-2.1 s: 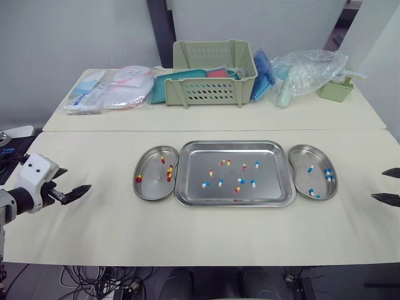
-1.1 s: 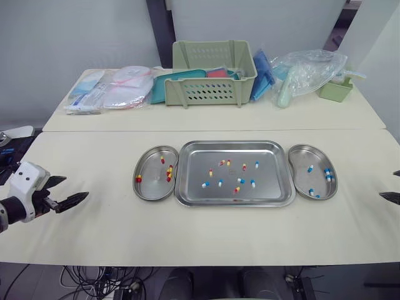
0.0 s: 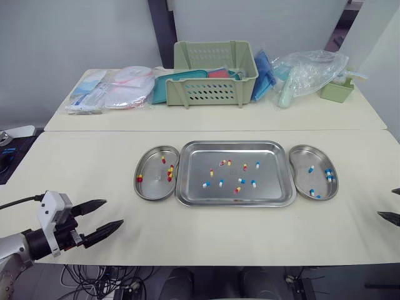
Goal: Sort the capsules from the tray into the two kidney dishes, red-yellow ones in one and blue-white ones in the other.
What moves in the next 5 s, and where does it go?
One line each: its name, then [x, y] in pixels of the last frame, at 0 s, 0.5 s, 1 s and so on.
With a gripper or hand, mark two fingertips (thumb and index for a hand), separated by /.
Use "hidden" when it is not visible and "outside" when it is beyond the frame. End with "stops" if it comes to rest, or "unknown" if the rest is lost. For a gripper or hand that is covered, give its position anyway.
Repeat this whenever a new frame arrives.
blue-white capsule: [206, 185] [206, 185] [206, 185] [207, 184] [208, 184] [208, 183] [216, 182] [230, 179] [304, 177] [324, 177] [318, 187]
left gripper: [107, 201]/[124, 220] [158, 210]/[172, 239] [162, 202]/[180, 229] [166, 200]/[183, 228] [169, 199]/[187, 227] [171, 200]/[188, 228] [175, 201]/[190, 231] [181, 202]/[194, 234] [192, 199]/[204, 234] [195, 199]/[207, 235] [181, 190]/[197, 220]
right gripper: [391, 191]/[377, 212] [396, 193]/[382, 217] [388, 189]/[374, 216] [291, 179]/[289, 201] [227, 175]/[228, 193] [206, 176]/[207, 191] [213, 177]/[214, 188] [229, 177]/[230, 182] [303, 176]/[302, 178] [323, 176]/[322, 178] [332, 174]/[320, 183]

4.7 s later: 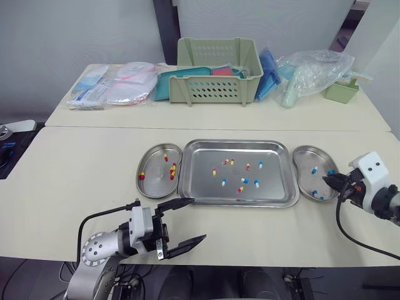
blue-white capsule: [324, 178] [314, 193] stops
left gripper: [195, 199]/[207, 235] [172, 184]/[190, 210] [64, 195]/[94, 201] [63, 208]/[92, 212] [73, 204]/[101, 211] [82, 200]/[110, 210] [132, 184]/[157, 198] [174, 173]/[196, 184] [195, 169]/[212, 174] [206, 168]/[220, 170] [211, 168]/[218, 169]
right gripper: [323, 177]/[323, 179] [338, 172]/[319, 186] [361, 199]/[346, 218] [364, 205]/[349, 228] [335, 201]/[320, 226] [306, 198]/[292, 224] [294, 200]/[281, 227] [294, 205]/[281, 232] [293, 208]/[280, 235] stops
human hand: outside outside outside outside outside outside outside outside [1, 146]/[11, 146] [0, 150]/[8, 152] [0, 151]/[6, 154]

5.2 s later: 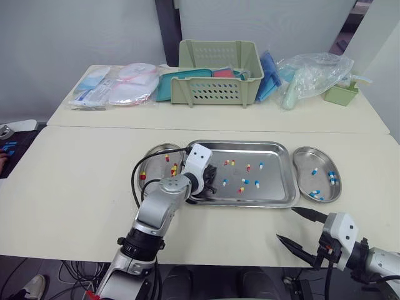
red-yellow capsule: hidden hidden [160, 150] [148, 163] [154, 174] stops
left gripper: [214, 167]/[217, 168] [199, 153]/[202, 155] [159, 148]/[162, 150] [148, 160]/[150, 161] [136, 150]/[154, 161] [94, 161]/[119, 171] [62, 201]/[90, 209] [90, 209]/[113, 224] [151, 204]/[167, 233] [174, 194]/[191, 225] [174, 194]/[191, 224]
right gripper: [291, 208]/[276, 234] [289, 205]/[274, 231] [281, 200]/[267, 228] [267, 195]/[258, 227] [264, 195]/[254, 227] [287, 187]/[274, 216] [357, 192]/[340, 213] [373, 197]/[353, 216] [377, 203]/[358, 223] [353, 202]/[337, 222] [300, 192]/[284, 207]

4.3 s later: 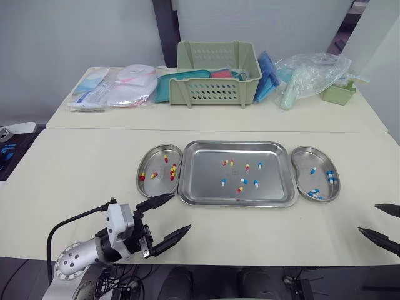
blue-white capsule: [224, 182] hidden hidden hidden hidden hidden [221, 187] [221, 187] [221, 186] [252, 185] [303, 183]
left gripper: [174, 194]/[191, 225] [174, 194]/[191, 224] [174, 193]/[190, 224] [174, 193]/[190, 223] [175, 193]/[191, 223] [176, 193]/[193, 222] [176, 192]/[193, 221] [176, 191]/[194, 220] [177, 191]/[194, 220] [186, 192]/[201, 226] [201, 196]/[211, 234]
right gripper: [374, 206]/[358, 227] [321, 196]/[305, 213] [269, 186]/[253, 198] [226, 179]/[212, 187] [225, 180]/[215, 186] [224, 181]/[218, 185] [224, 178]/[219, 180] [225, 180]/[218, 187] [224, 184]/[219, 190] [253, 183]/[250, 186] [304, 182]/[301, 184]

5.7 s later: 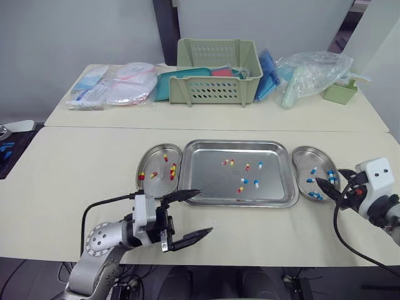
left gripper: [201, 191]/[213, 227] [99, 171]/[126, 182] [87, 184]/[115, 194] [76, 197]/[103, 206] [64, 210]/[92, 217] [138, 180]/[158, 200] [191, 157]/[205, 175] [213, 152]/[224, 164] [220, 155]/[229, 163] [220, 152]/[225, 157] [207, 151]/[209, 153]
right gripper: [338, 169]/[315, 178] [348, 179]/[331, 199] [330, 184]/[314, 206] [312, 188]/[296, 213] [294, 193]/[279, 221] [289, 196]/[275, 223] [288, 197]/[272, 223] [288, 198]/[270, 222] [286, 199]/[269, 223] [286, 198]/[268, 222] [281, 196]/[264, 222]

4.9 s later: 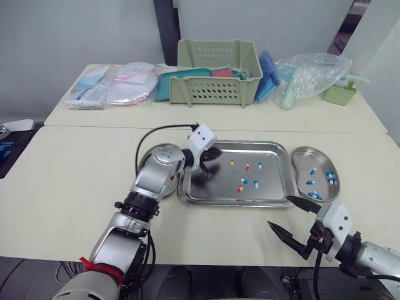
red-yellow capsule: hidden hidden [165, 178] [163, 191] [164, 191] [163, 192] [163, 192] [163, 192] [163, 192] [162, 192] hidden
left gripper: [220, 150]/[223, 152] [154, 154]/[156, 156] [154, 156]/[164, 162] [140, 151]/[159, 164] [61, 179]/[89, 187] [48, 204]/[78, 210] [64, 204]/[92, 215] [88, 198]/[112, 215] [126, 199]/[144, 224] [188, 181]/[199, 212] [225, 170]/[235, 186]
right gripper: [286, 196]/[267, 221] [262, 195]/[254, 229] [256, 193]/[247, 227] [256, 191]/[246, 224] [316, 180]/[301, 206] [351, 188]/[334, 211] [356, 189]/[340, 212] [355, 187]/[340, 212] [292, 210]/[284, 243] [291, 212]/[281, 242] [290, 219]/[279, 250]

